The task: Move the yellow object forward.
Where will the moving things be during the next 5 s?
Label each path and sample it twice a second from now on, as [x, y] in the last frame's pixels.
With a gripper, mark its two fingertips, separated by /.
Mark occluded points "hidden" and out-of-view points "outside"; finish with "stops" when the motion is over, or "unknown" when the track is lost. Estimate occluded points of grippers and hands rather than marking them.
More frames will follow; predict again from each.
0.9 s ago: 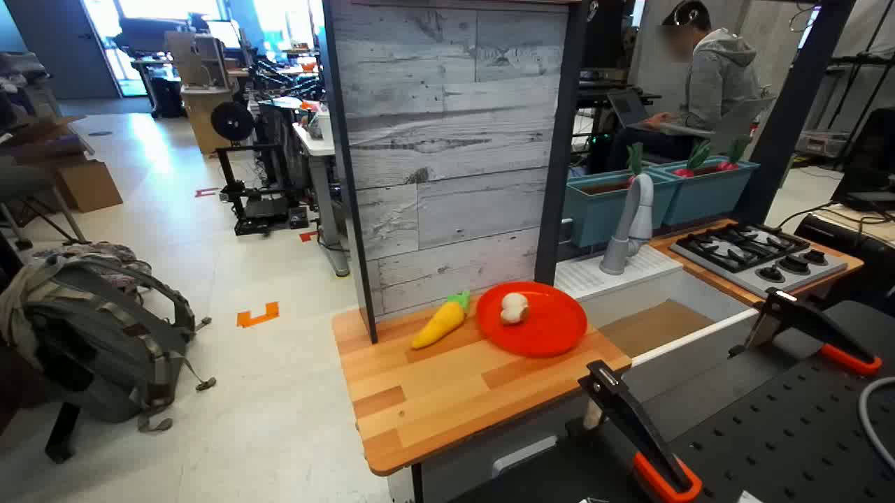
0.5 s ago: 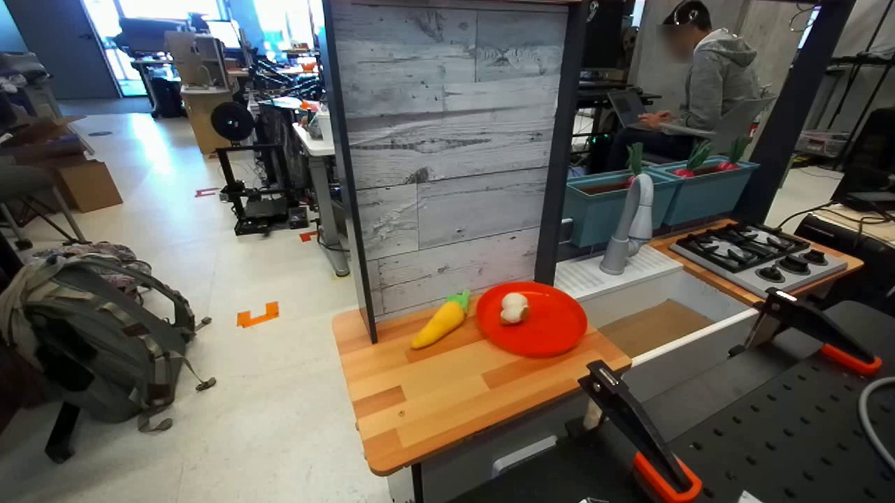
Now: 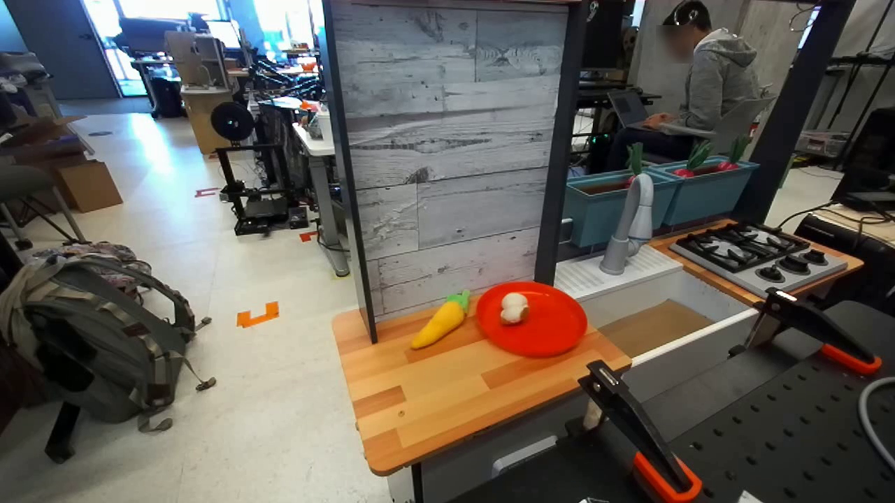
yellow toy carrot: [442, 321] [442, 321] [442, 321] [442, 321] [442, 321] [442, 321] [442, 321] [442, 321] [440, 320] [437, 317] [459, 327]
gripper: outside outside [693, 31]/outside [578, 179]/[492, 153] [503, 266]/[432, 244] [480, 311]/[420, 292] [467, 314]/[413, 294] [470, 321]/[422, 304] [448, 335]/[427, 329] [431, 327]/[427, 326] [428, 319]/[424, 318]

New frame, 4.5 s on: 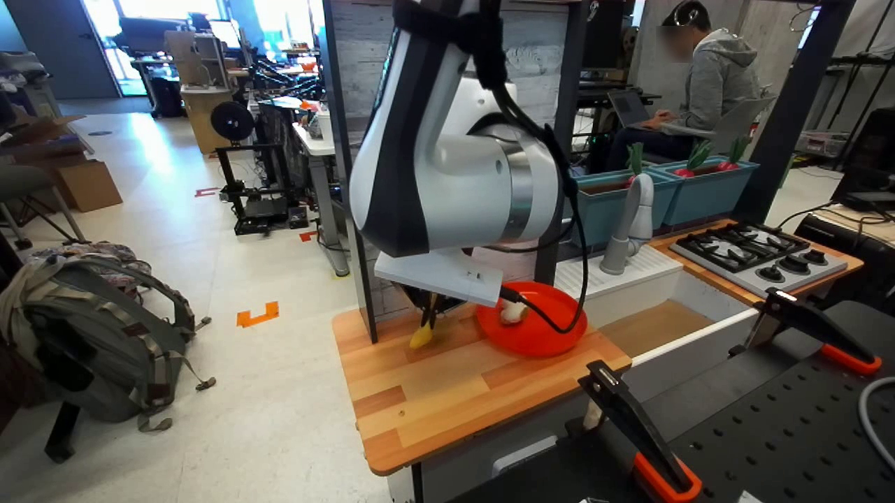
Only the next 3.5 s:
yellow toy carrot: [436, 317] [461, 328] [485, 339] [507, 350] [502, 362] [497, 374] [487, 381] [487, 381]
gripper: [430, 325]/[426, 324] [431, 320]/[426, 319] [486, 337]/[482, 336] [508, 365]/[503, 365] [513, 396]/[508, 397] [499, 383]/[494, 383] [512, 377]/[473, 380] [510, 344]/[445, 346]

